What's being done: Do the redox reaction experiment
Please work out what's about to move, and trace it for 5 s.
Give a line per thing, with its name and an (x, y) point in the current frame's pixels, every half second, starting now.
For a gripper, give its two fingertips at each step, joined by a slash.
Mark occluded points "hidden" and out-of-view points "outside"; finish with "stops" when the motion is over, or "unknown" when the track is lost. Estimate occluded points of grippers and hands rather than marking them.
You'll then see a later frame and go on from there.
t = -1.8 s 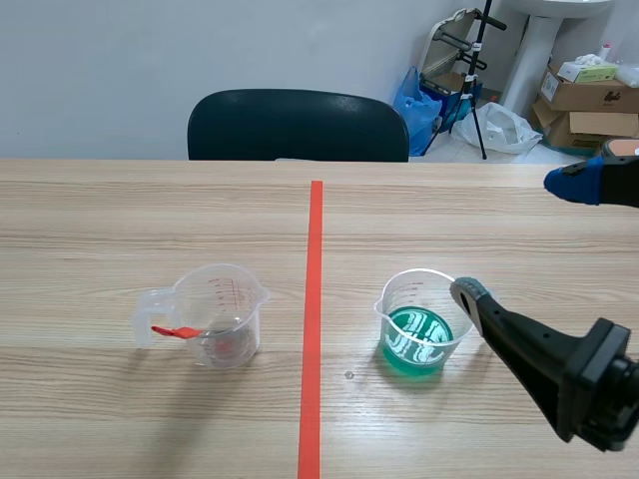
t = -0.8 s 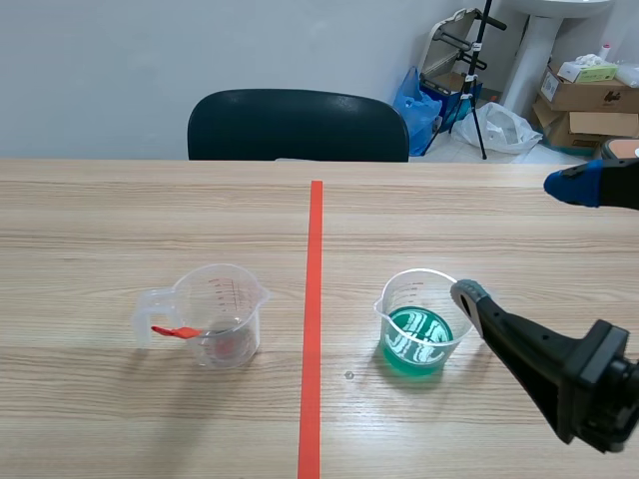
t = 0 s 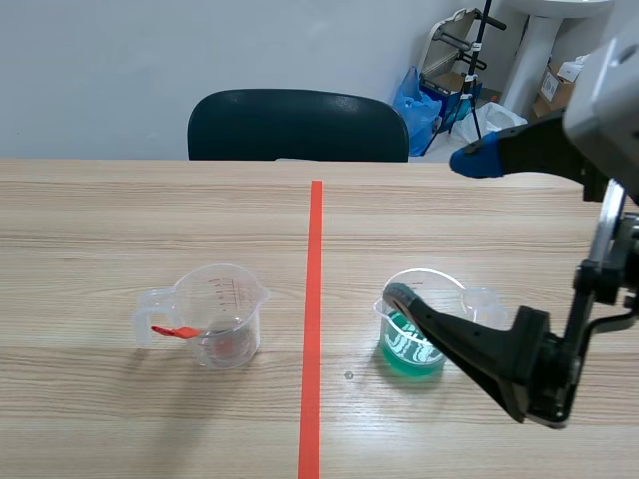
metal strip with red clip: (205, 337) (205, 337) (205, 337) (205, 337) (205, 333) (205, 320) (206, 305) (205, 290) (193, 244) (182, 195) (177, 162)
robot's right gripper: (404, 283)/(467, 165) (306, 336)/(356, 220) (251, 338)/(294, 226) (202, 363)/(239, 253) (181, 328)/(220, 237) (188, 297)/(206, 254) (192, 278)/(196, 268) (198, 239)/(199, 237) (208, 186)/(209, 183) (160, 119)/(162, 117) (152, 77)/(153, 75)

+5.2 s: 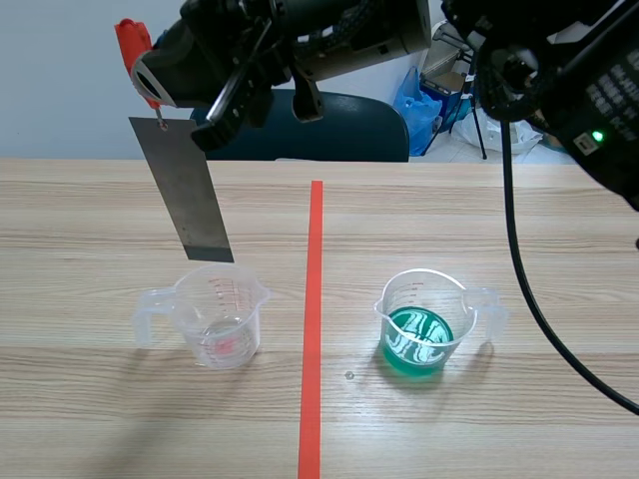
metal strip with red clip: (176, 158) (173, 160) (173, 160) (172, 160) (169, 158) (167, 156) (167, 156) (167, 156) (177, 142) (260, 145) (327, 148)
robot's right gripper: (150, 74)/(152, 72) (150, 74)/(152, 72) (150, 74)/(152, 72) (150, 75)/(151, 73) (147, 71)/(149, 69) (145, 68)/(147, 66) (145, 68)/(147, 66) (145, 68)/(147, 66) (166, 52)/(168, 50) (264, 56)/(266, 53) (387, 58)/(388, 56)

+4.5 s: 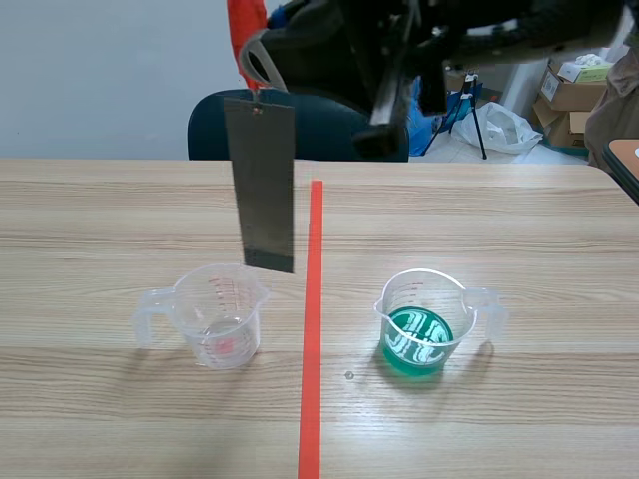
metal strip with red clip: (260, 145) (327, 148) (395, 151) (462, 154) (465, 170) (468, 186) (468, 192) (466, 190) stops
robot's right gripper: (264, 56)/(266, 53) (387, 58)/(388, 56) (465, 73)/(466, 70) (499, 65)/(500, 63) (495, 113)/(496, 110) (500, 113)/(501, 111) (500, 109)/(501, 107) (500, 109)/(501, 107) (500, 105)/(501, 103) (504, 100)/(505, 98) (504, 100)/(505, 98)

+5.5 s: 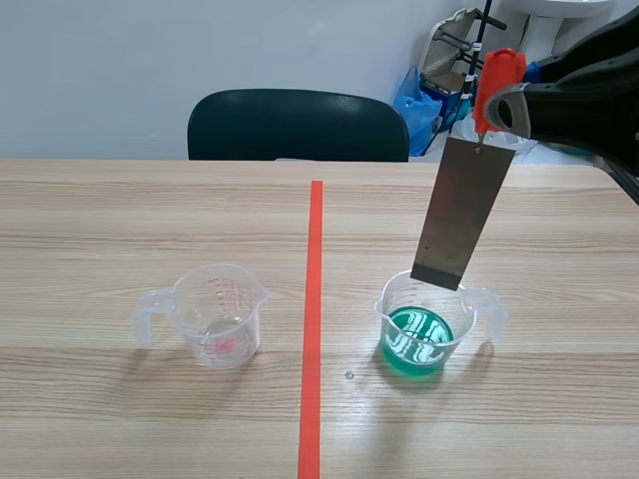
robot's left gripper: outside outside outside outside outside (114, 288)/(137, 347) (250, 289)/(250, 289) (314, 280)/(314, 280) (353, 264)/(353, 264) stops

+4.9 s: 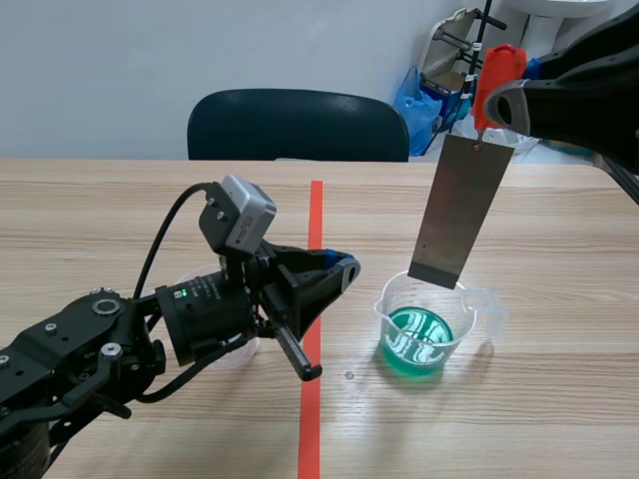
robot's left gripper: (352, 264)/(352, 264) (347, 266)/(347, 266) (141, 307)/(141, 307) outside outside outside outside outside outside stops

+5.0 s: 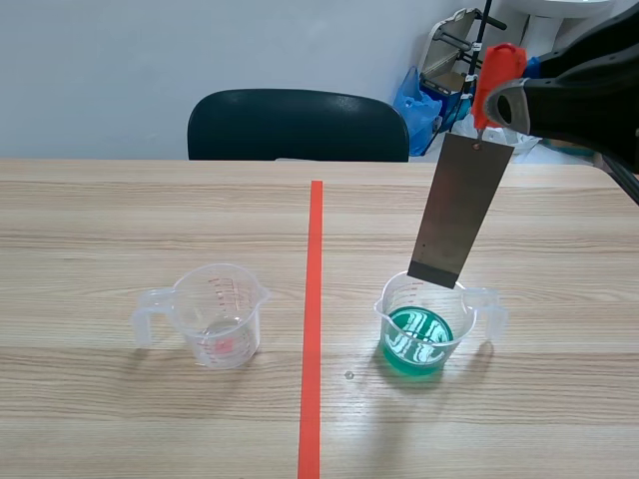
metal strip with red clip: (465, 181) (465, 181) (465, 181) (465, 181) (465, 181) (465, 182) (464, 184) (462, 186) (455, 218) (445, 256) (437, 279)
robot's right gripper: (503, 96)/(504, 94) (503, 96)/(504, 94) (503, 96)/(504, 94) (503, 96)/(504, 94) (503, 96)/(504, 94) (503, 94)/(504, 93) (503, 94)/(504, 93) (510, 98)/(511, 96) (493, 147)/(494, 145) (468, 212)/(469, 210) (456, 232)/(457, 230)

